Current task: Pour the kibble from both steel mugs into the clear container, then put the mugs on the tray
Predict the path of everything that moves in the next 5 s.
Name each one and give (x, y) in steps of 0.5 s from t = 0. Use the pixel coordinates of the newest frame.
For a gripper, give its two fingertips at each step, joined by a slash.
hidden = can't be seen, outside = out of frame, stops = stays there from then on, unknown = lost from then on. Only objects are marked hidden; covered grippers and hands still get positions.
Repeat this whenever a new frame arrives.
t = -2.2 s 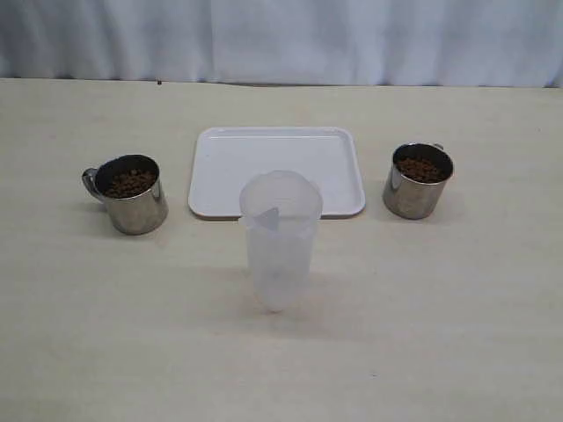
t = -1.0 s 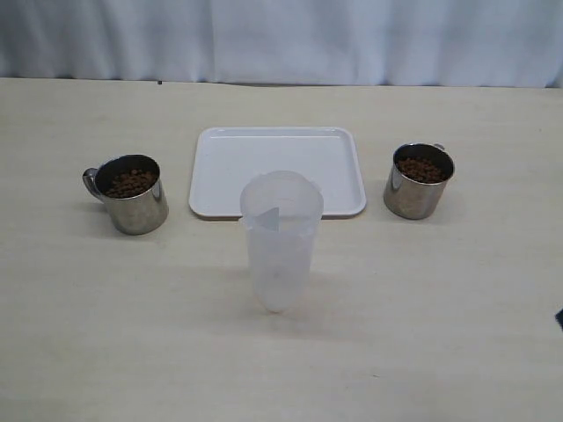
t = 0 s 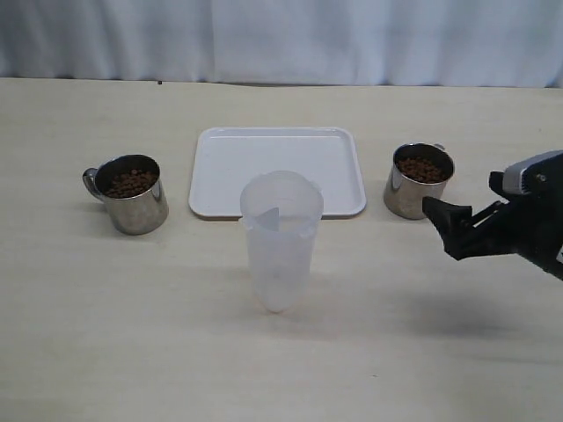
steel mug: (418, 181) (418, 181) (419, 177) (421, 174) (421, 173) (422, 173) (433, 151) (429, 136) (396, 149) (371, 148) (361, 124)
robot's right gripper: (426, 200)/(473, 177) (412, 205)/(455, 185) (398, 186)/(438, 165) (381, 176)/(417, 157) (374, 175)/(410, 154) (383, 167)/(415, 151) (403, 140)/(441, 121) (402, 125)/(450, 109) (376, 148)/(412, 128) (326, 171)/(361, 134) (317, 143)/(351, 90)

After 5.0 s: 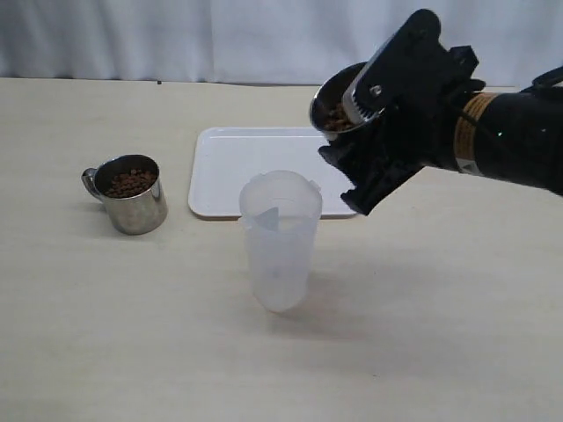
steel mug: (361, 124) (336, 133) (331, 134) (324, 133) (319, 131) (318, 129) (315, 127) (311, 128) (309, 132) (308, 128) (305, 124)
robot's right gripper: (317, 143)/(351, 90) (302, 171)/(324, 108) (307, 168)/(319, 101) (303, 155)/(310, 86) (302, 163)/(299, 96) (301, 161)/(295, 95) (303, 152)/(293, 86) (300, 157)/(285, 94) (302, 163)/(280, 105) (301, 158)/(279, 100) (297, 147)/(275, 87)

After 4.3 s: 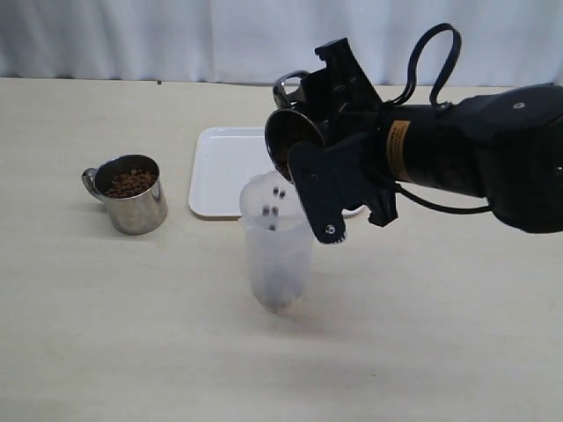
steel mug: (309, 130) (306, 126) (304, 121) (301, 118) (298, 117) (294, 116) (290, 118) (286, 123) (280, 124) (274, 126) (281, 115)
robot's right gripper: (301, 159)/(279, 101) (299, 155)/(278, 96) (297, 145)/(274, 87) (300, 143)/(271, 89) (296, 142)/(264, 89) (290, 136)/(255, 85) (291, 134)/(252, 88) (288, 135)/(243, 98) (283, 139)/(236, 104) (270, 137)/(216, 115) (275, 131)/(219, 113)

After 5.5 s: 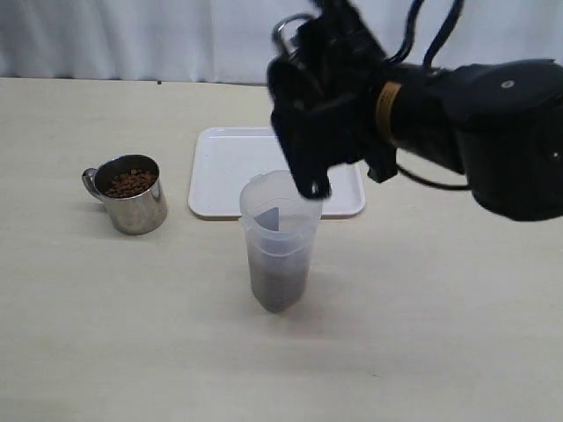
steel mug: (312, 75) (347, 119) (381, 163) (407, 200) (402, 204) stops
robot's right gripper: (314, 94)/(298, 29) (383, 133)/(407, 98) (369, 207)/(386, 175) (370, 212)/(388, 183) (368, 211)/(390, 177) (428, 142)/(444, 131) outside outside outside outside outside

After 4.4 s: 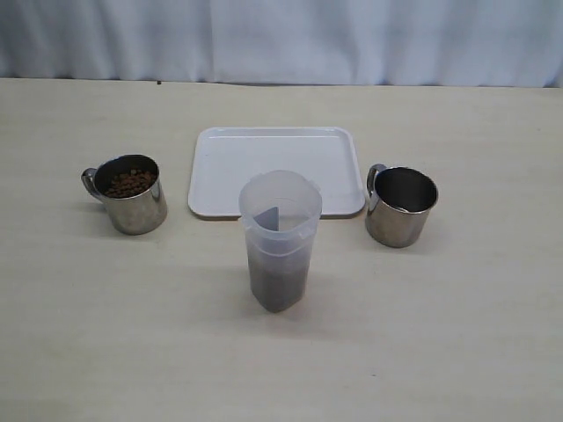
steel mug: (130, 193) (130, 193) (130, 193) (130, 193) (130, 193) (130, 193) (130, 193) (130, 193) (132, 193) (139, 191) (146, 188)
robot's left gripper: outside outside outside outside outside outside outside outside (78, 227)/(78, 227) (110, 213)/(147, 237) (134, 189)/(165, 217)

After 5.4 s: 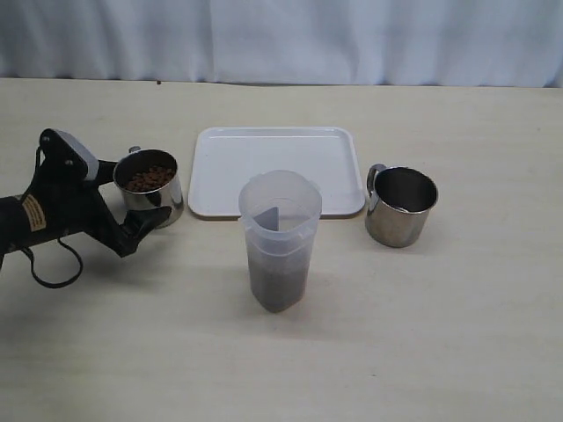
steel mug: (150, 187) (148, 186) (146, 183) (143, 178) (135, 164) (111, 119) (136, 117) (161, 115) (183, 116) (199, 124) (216, 132)
robot's left gripper: (142, 178)/(171, 211) (150, 174)/(178, 205) (155, 171)/(183, 202) (154, 171)/(179, 196) (151, 152)/(177, 180) (120, 106)/(154, 133) (141, 65)/(181, 107) (173, 98)/(204, 150) (169, 85)/(204, 136) (191, 59)/(229, 121) (206, 104)/(227, 167)

